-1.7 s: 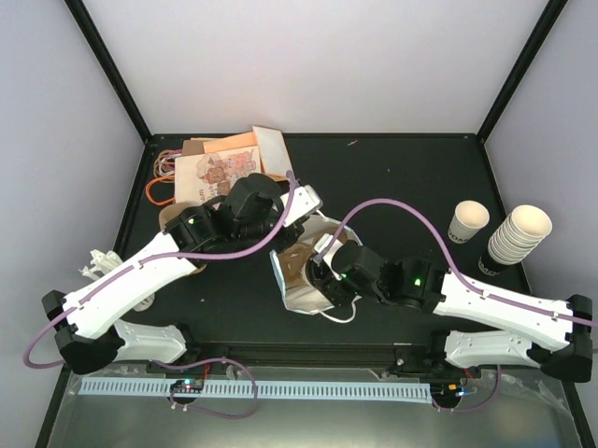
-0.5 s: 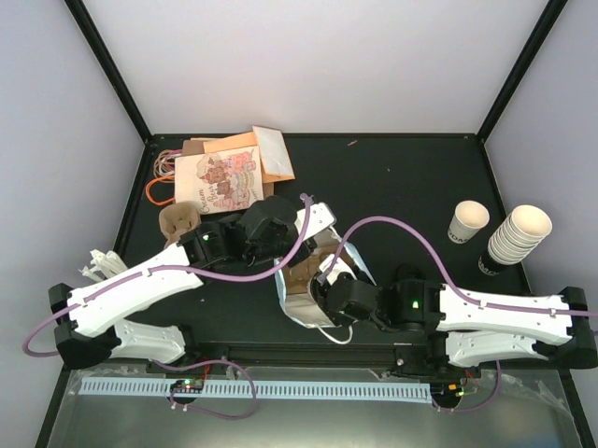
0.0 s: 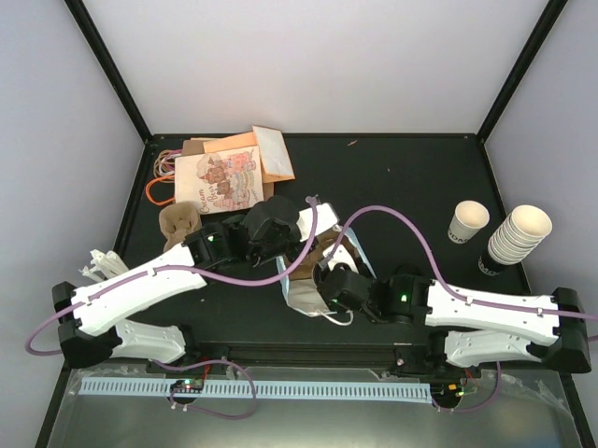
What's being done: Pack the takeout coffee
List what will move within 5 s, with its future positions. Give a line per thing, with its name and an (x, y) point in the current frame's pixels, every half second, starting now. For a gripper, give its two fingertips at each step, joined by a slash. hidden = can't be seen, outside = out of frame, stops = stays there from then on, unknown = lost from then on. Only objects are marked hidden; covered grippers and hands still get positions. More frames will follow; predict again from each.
light blue paper bag: (323, 271) (334, 274) (341, 278) stops
brown pulp cup carrier: (319, 256) (328, 263) (333, 271) hidden hidden hidden hidden hidden hidden hidden hidden
black-lidded coffee cup: (324, 273) (333, 273) (340, 275) (341, 277) (342, 280) hidden hidden hidden hidden hidden hidden
left gripper: (307, 249)/(311, 245) (314, 260)/(318, 256) (323, 266)/(334, 259) (280, 219)/(294, 201) (287, 200)/(296, 188) (306, 204)/(311, 196) (311, 214)/(316, 206) (313, 225)/(319, 218) (315, 232)/(321, 225) (317, 232)/(322, 226) (322, 234)/(327, 228)
right gripper: (317, 281)/(334, 264) (325, 279)/(344, 263) (331, 280)/(350, 266) (332, 281)/(351, 268) (332, 283)/(353, 270) (339, 277)/(362, 269) (342, 277)/(365, 269) (344, 280)/(366, 271) (345, 282)/(367, 273) (344, 283)/(366, 273) (340, 281)/(362, 272)

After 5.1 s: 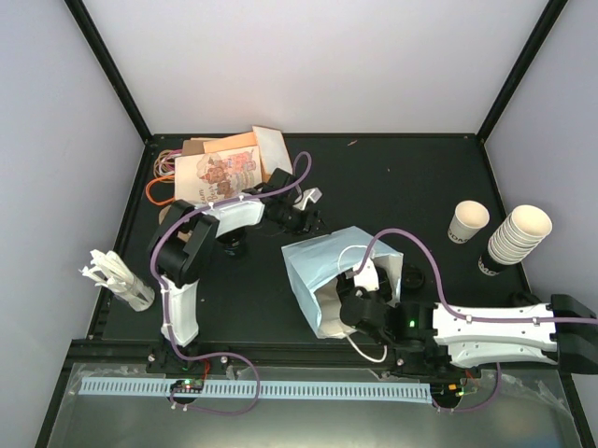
light blue paper bag: (341, 280) (342, 281) (344, 283) (343, 284) (342, 278) (340, 273) (335, 269) (329, 264) (325, 260) stops
brown pulp cup carrier: hidden hidden hidden hidden hidden (331, 265) (328, 263) (323, 260) stops
left gripper: (323, 234)/(328, 229) (327, 236)/(331, 230) (329, 236)/(333, 231) (331, 236)/(334, 231) (326, 233)/(330, 229) (321, 231)/(326, 226) (314, 229)/(319, 223) (307, 225)/(311, 218) stops
right gripper: (339, 281)/(362, 272) (339, 284)/(362, 274) (341, 288)/(363, 278) (340, 288)/(363, 278) (339, 278)/(361, 267) (337, 268)/(358, 255) (329, 261)/(348, 245) (321, 254)/(339, 238) (316, 250)/(334, 233) (314, 248)/(332, 231) (319, 256)/(336, 238)

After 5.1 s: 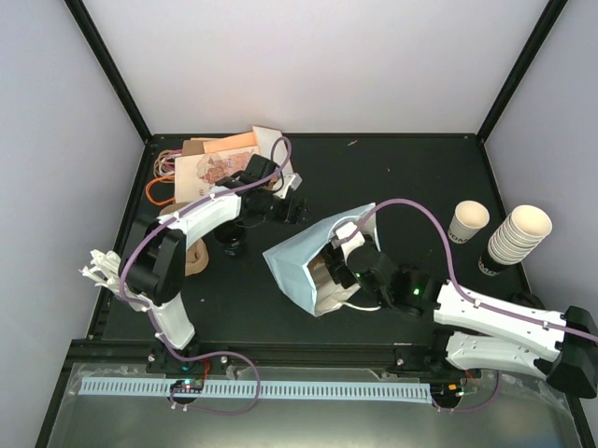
light blue paper bag: (323, 259) (320, 257) (321, 255) (323, 260) (324, 261) (324, 260) (320, 255) (313, 249) (309, 244) stops
left gripper: (305, 222)/(309, 215) (310, 226)/(314, 219) (313, 226)/(317, 219) (318, 224)/(322, 220) (320, 225)/(323, 220) (319, 224)/(323, 220) (315, 221)/(319, 216) (308, 213)/(312, 208) (305, 213)/(309, 208) (305, 220)/(309, 215) (305, 221)/(309, 216)
right gripper: (320, 258)/(337, 240) (311, 259)/(328, 241) (310, 261)/(327, 243) (324, 267)/(341, 249) (329, 272)/(346, 254) (325, 273)/(340, 254) (320, 265)/(335, 247) (314, 256)/(328, 237) (308, 251)/(322, 233) stops

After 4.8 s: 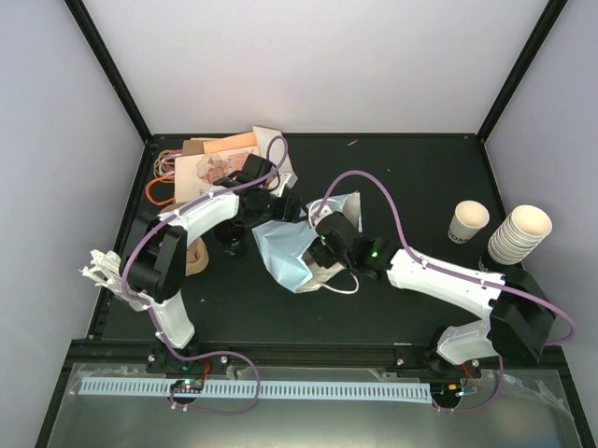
light blue paper bag: (308, 243) (312, 245) (316, 248) (323, 259) (329, 265) (330, 263) (332, 263) (333, 266) (333, 268) (332, 271) (331, 273)
brown pulp cup carrier: hidden (314, 247) (318, 252) (327, 261) (332, 266) (334, 266) (336, 267) (337, 268) (337, 271) (336, 273) (335, 275)
black-lidded coffee cup: hidden (321, 241) (326, 244) (336, 252) (341, 255) (342, 252) (343, 249) (344, 251) (344, 254) (340, 255) (336, 255)
left gripper: (304, 220)/(308, 216) (306, 221)/(310, 217) (311, 225)/(315, 221) (320, 234)/(324, 230) (320, 241)/(324, 235) (311, 244)/(316, 236) (302, 251)/(308, 241) (301, 250)/(307, 240) (301, 243)/(309, 235) (309, 246)/(316, 238) (316, 254)/(322, 246)
right gripper: (307, 253)/(320, 234) (312, 251)/(324, 232) (319, 254)/(330, 234) (329, 263)/(340, 242) (336, 267)/(345, 245) (338, 265)/(345, 241) (340, 263)/(346, 238) (341, 265)/(347, 240) (340, 267)/(347, 242) (337, 267)/(345, 243) (333, 266)/(341, 243)

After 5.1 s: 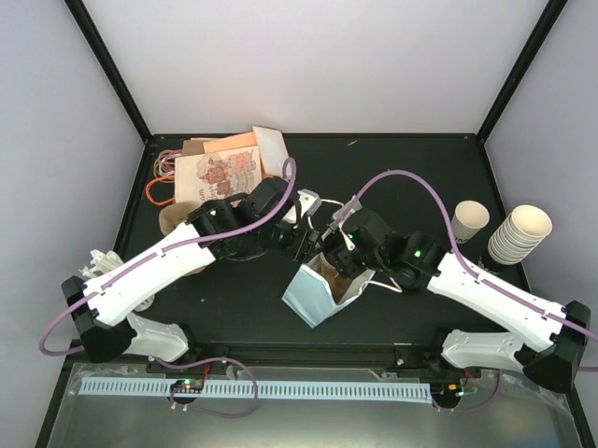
light blue paper bag: (331, 273) (328, 266) (335, 267) (331, 273) (327, 282) (324, 292) (324, 294) (324, 291) (324, 288) (321, 288) (315, 295)
brown pulp cup carrier: (335, 275) (334, 273) (334, 277) (324, 281) (318, 285) (320, 291) (319, 286) (318, 278) (319, 275) (318, 275) (314, 280)
black-lidded coffee cup: (336, 255) (338, 255) (336, 265) (332, 276) hidden hidden hidden hidden hidden hidden hidden
left gripper: (316, 255)/(321, 246) (305, 250)/(309, 243) (301, 249)/(306, 243) (294, 249)/(298, 243) (290, 254)/(294, 248) (287, 264)/(291, 258) (284, 269)/(289, 263) (286, 273)/(290, 267) (289, 278)/(293, 273) (287, 282)/(292, 277) (279, 285)/(283, 280)
right gripper: (333, 266)/(341, 243) (335, 267)/(343, 243) (331, 275)/(343, 254) (325, 285)/(339, 265) (317, 295)/(333, 276) (319, 297)/(337, 282) (325, 290)/(345, 281) (325, 286)/(346, 279) (324, 284)/(346, 278) (325, 285)/(347, 279) (330, 292)/(350, 283)

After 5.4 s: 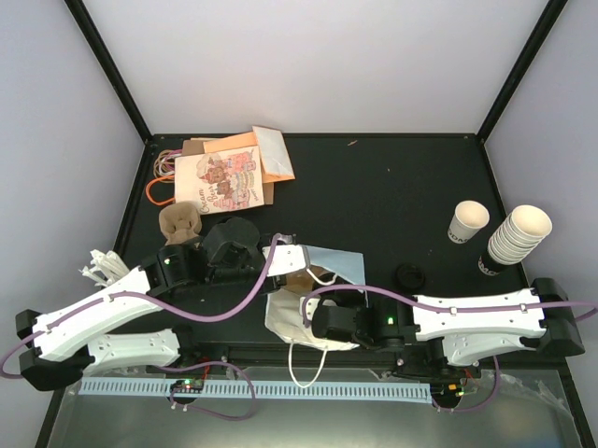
light blue paper bag: (316, 297) (317, 291) (320, 285) (323, 285) (324, 286) (328, 299) (329, 307) (326, 300) (324, 289) stops
brown pulp cup carrier: (316, 280) (317, 277) hidden (320, 274) (320, 276) (320, 289) (319, 298) (316, 297) stops
left gripper: (280, 285)/(285, 280) (283, 286)/(288, 281) (286, 287)/(290, 282) (288, 286)/(293, 281) (288, 281)/(293, 276) (301, 277)/(305, 273) (308, 270)/(312, 266) (303, 259)/(306, 255) (298, 249)/(301, 244) (297, 244)/(300, 239) (299, 243)/(301, 239)
right gripper: (331, 292)/(351, 283) (331, 289)/(351, 280) (330, 282)/(351, 274) (331, 280)/(351, 273) (332, 283)/(353, 276) (329, 298)/(346, 285) (324, 310)/(338, 291) (320, 309)/(333, 290) (320, 305)/(331, 285) stops

